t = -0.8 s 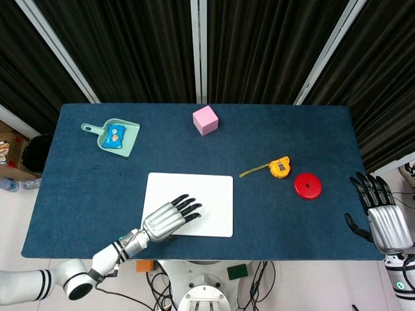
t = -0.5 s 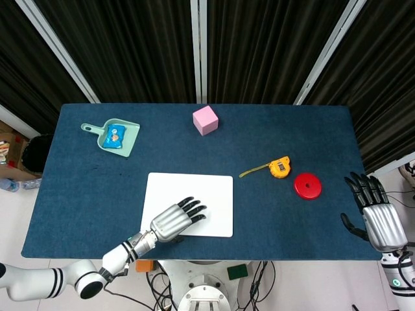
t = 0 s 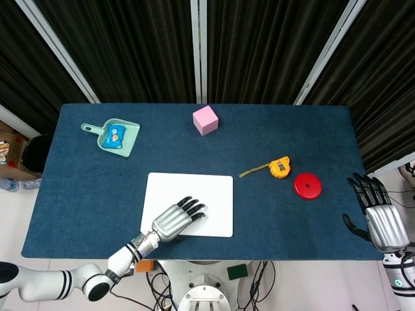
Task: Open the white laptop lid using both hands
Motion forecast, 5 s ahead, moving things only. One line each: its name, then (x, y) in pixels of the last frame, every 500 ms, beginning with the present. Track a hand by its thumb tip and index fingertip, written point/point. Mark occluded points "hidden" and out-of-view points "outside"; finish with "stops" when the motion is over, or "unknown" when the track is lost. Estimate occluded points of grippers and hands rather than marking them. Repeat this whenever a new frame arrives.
white laptop: (189, 204) (189, 201) (189, 191) (188, 182) (188, 178) (189, 176) (189, 171) (190, 169) (191, 159) (192, 150) (192, 144)
left robot hand: (184, 238)/(205, 214) (186, 233)/(206, 209) (187, 218)/(199, 193) (187, 205)/(195, 179) (188, 199)/(195, 172) (189, 195)/(196, 169) (189, 182)/(196, 155) (186, 158)/(193, 127) (176, 132)/(180, 101) (166, 114)/(165, 81) (160, 105)/(156, 70)
right robot hand: (344, 214)/(348, 178) (342, 214)/(346, 178) (316, 225)/(308, 196) (285, 237)/(268, 213) (251, 239)/(231, 218) (228, 227)/(210, 207) (221, 223)/(204, 202) (219, 219)/(203, 198) (219, 214)/(203, 192) stops

